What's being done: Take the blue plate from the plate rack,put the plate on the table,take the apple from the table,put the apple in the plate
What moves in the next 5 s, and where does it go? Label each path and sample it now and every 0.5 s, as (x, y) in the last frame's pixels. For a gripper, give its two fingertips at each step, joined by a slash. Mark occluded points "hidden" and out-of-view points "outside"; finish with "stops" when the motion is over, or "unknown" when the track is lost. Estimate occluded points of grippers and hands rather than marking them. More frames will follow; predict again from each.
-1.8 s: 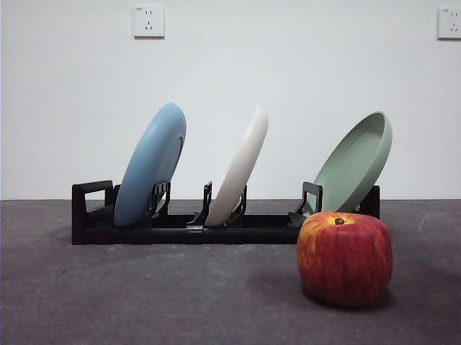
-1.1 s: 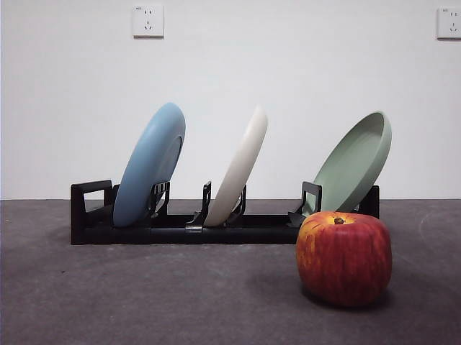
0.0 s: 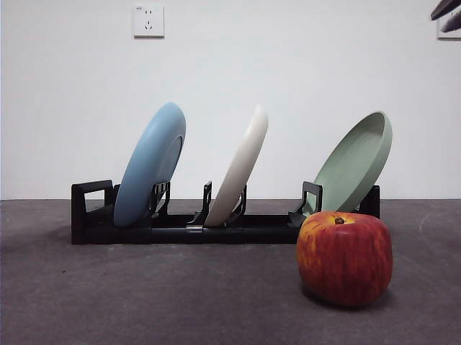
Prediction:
blue plate: (150, 165) (150, 165) (150, 165) (150, 165) (150, 165) (143, 119) (121, 65) (57, 3) (80, 47) (131, 184) (161, 266)
left gripper: outside (50, 30)/(76, 0) (120, 50)/(149, 19) (148, 116)/(179, 95) (155, 116)/(176, 109) (159, 72)/(176, 71) (162, 37)/(175, 41) outside outside (177, 164)/(187, 174) (203, 273)/(217, 291)
right gripper: (431, 18)/(442, 30) (420, 5)/(454, 43) stops

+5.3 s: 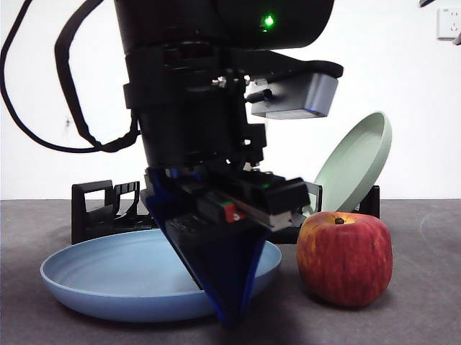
red apple: (344, 259) (344, 259) (344, 259) (345, 259) (316, 241) (191, 169) (173, 242) (168, 243) stops
left gripper: (205, 290)/(231, 323) (222, 129)/(297, 133) outside outside outside outside outside outside outside outside outside
right gripper: (420, 6)/(454, 44) (408, 10)/(442, 53) (344, 74)/(402, 112) (302, 235)/(373, 226) (281, 248)/(350, 231) (156, 170)/(224, 171) (137, 250)/(205, 232) (122, 231)/(208, 222) outside outside outside

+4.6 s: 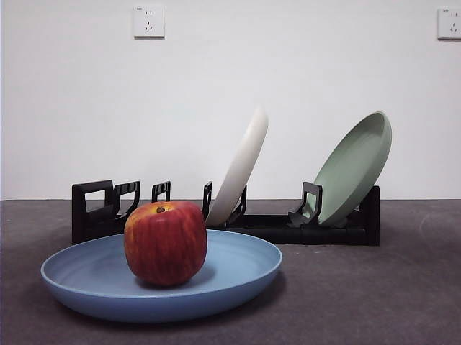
left gripper: outside (28, 78)/(33, 69) (11, 66)/(14, 58) outside outside outside outside outside outside outside outside

